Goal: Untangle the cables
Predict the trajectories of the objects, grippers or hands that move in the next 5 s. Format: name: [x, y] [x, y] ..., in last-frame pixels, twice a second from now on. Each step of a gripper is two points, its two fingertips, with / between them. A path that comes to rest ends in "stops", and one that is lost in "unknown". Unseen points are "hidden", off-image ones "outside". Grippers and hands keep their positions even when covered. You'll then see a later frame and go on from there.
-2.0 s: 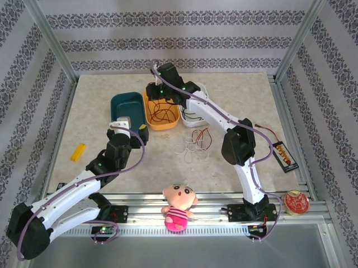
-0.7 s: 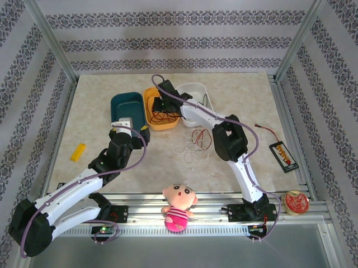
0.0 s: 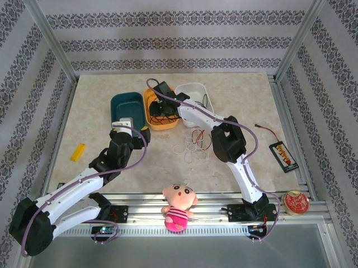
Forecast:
red cable: [201, 139] [201, 139] [201, 139] [201, 139] [202, 138] [203, 133] [203, 127] [200, 126] [194, 120] [187, 114] [174, 105]
robot's left gripper: [123, 128]/[144, 128] [137, 124]/[157, 127] [175, 118]/[186, 123] [198, 125]/[206, 132] [204, 135]/[205, 136] [206, 123]/[206, 123] [206, 121]/[206, 121] [207, 122]/[207, 122] [199, 116]/[200, 116] [181, 100]/[181, 100] [160, 86]/[160, 86]
robot's right gripper: [153, 111]/[160, 111] [169, 105]/[181, 105] [218, 115]/[237, 123] [237, 119]/[255, 130] [237, 120]/[255, 132] [228, 132]/[245, 142] [209, 144]/[225, 148] [192, 143]/[210, 145] [204, 143]/[212, 145] [215, 148]/[215, 148] [220, 149]/[220, 149]

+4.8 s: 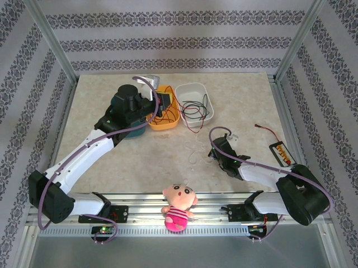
red cable: [183, 111] [159, 96] [161, 100] [162, 104] [162, 108] [162, 110] stops
white cable: [196, 147] [196, 147] [196, 147] [196, 147] [196, 147] [196, 147] [197, 146] [198, 146] [201, 144] stops
robot's left gripper: [171, 95]/[171, 95] [153, 77]/[154, 77] [155, 80]/[155, 80] [160, 85]/[160, 85] [161, 95]/[161, 95] [163, 103]/[163, 103] [162, 108]/[164, 108] [154, 105]/[167, 109] [150, 93]/[167, 98] [163, 109]/[179, 119] [180, 128]/[195, 140]
robot's right gripper: [217, 148]/[217, 148] [220, 150]/[220, 150] [221, 148]/[221, 148] [222, 149]/[222, 149] [222, 149]/[222, 149] [222, 149]/[222, 149] [223, 150]/[223, 150] [223, 148]/[223, 148] [225, 147]/[227, 148] [226, 144]/[232, 148] [226, 142]/[243, 153]

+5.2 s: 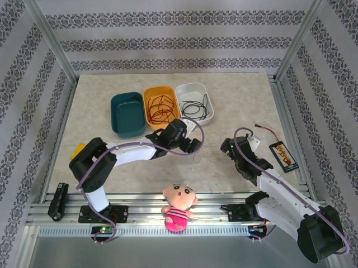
white cable: [202, 143] [202, 143] [202, 143] [202, 143] [202, 144] [197, 147] [192, 148] stops
robot's left gripper: [184, 131]/[197, 141] [193, 133]/[202, 138] [192, 139]/[200, 143] [193, 141]/[199, 144] [196, 143]/[196, 143] [191, 136]/[191, 136] [187, 130]/[187, 130] [186, 132]/[186, 132] [187, 131]/[187, 131] stops
robot's right gripper: [228, 143]/[245, 154] [231, 143]/[247, 155] [233, 143]/[248, 155] [233, 143]/[248, 155] [232, 144]/[248, 156] [229, 143]/[245, 155] [218, 141]/[236, 150] [206, 129]/[217, 135] [209, 136]/[216, 140] [207, 140]/[210, 142] [206, 135]/[212, 139]

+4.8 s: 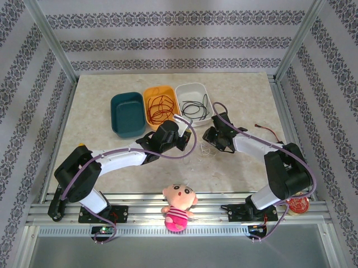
white cable: [190, 149] [190, 149] [188, 146] [184, 144] [180, 142] [173, 134] [165, 125] [158, 118] [152, 116] [144, 115] [137, 115]
white cable: [206, 150] [206, 150] [205, 147] [205, 146] [205, 145] [202, 144] [199, 143] [196, 141] [193, 139] [196, 147] [196, 151]
robot's left gripper: [189, 132]/[189, 132] [189, 132]/[189, 132] [181, 129]/[181, 129] [170, 126]/[170, 126] [163, 123]/[163, 123] [152, 114]/[152, 114] [139, 109]/[139, 109] [135, 101]/[135, 101] [121, 97]/[121, 97] [115, 94]/[115, 94] [100, 90]/[100, 90]
robot's right gripper: [206, 137]/[212, 141] [207, 137]/[211, 139] [215, 134]/[215, 134] [224, 136]/[224, 136] [225, 137]/[225, 137] [225, 138]/[225, 138] [227, 139]/[227, 139] [228, 140]/[228, 140] [229, 143]/[229, 143] [237, 144]/[237, 144] [244, 144]/[244, 144]

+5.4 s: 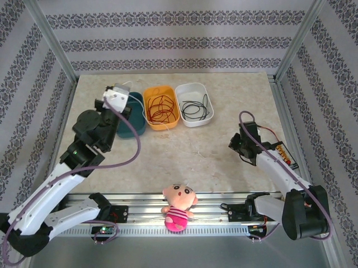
white cable: [145, 111] [162, 111] [162, 110] [161, 109] [139, 100] [117, 91] [113, 91] [122, 95] [128, 101] [127, 109] [129, 115]
robot's left gripper: [122, 86]/[122, 86] [144, 80]/[144, 80] [145, 79]/[145, 79] [144, 78]/[144, 78] [135, 76]/[135, 76] [99, 68]/[99, 68] [100, 64]/[100, 64] [104, 60]/[104, 60] [105, 65]/[105, 65] [114, 82]/[114, 82] [122, 103]/[122, 103]
robot's right gripper: [234, 142]/[236, 144] [200, 134]/[209, 134] [180, 140]/[187, 138] [173, 142]/[179, 140] [180, 142]/[180, 142] [197, 142]/[197, 142] stops

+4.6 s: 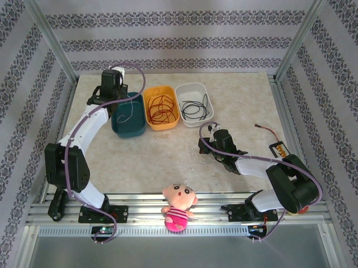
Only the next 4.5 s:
white cable: [126, 111] [129, 117] [130, 118] [131, 118] [131, 120] stops
white cable: [197, 154] [197, 154] [197, 154] [197, 154] [199, 154] [200, 154] [203, 154] [206, 155] [204, 153] [201, 147]
robot's left gripper: [115, 86]/[115, 86] [123, 106]/[123, 106] [121, 110]/[127, 111] [115, 104]/[127, 107] [115, 98]/[130, 100] [118, 101]/[134, 102] [146, 111]/[157, 115] [183, 132]/[190, 143] [194, 134]/[198, 141] [198, 129]/[198, 129]
robot's right gripper: [200, 140]/[200, 140] [199, 141]/[199, 141] [199, 141]/[199, 141] [199, 140]/[199, 140] [199, 140]/[199, 140] [200, 139]/[200, 139] [202, 133]/[202, 133] [204, 129]/[204, 129] stops

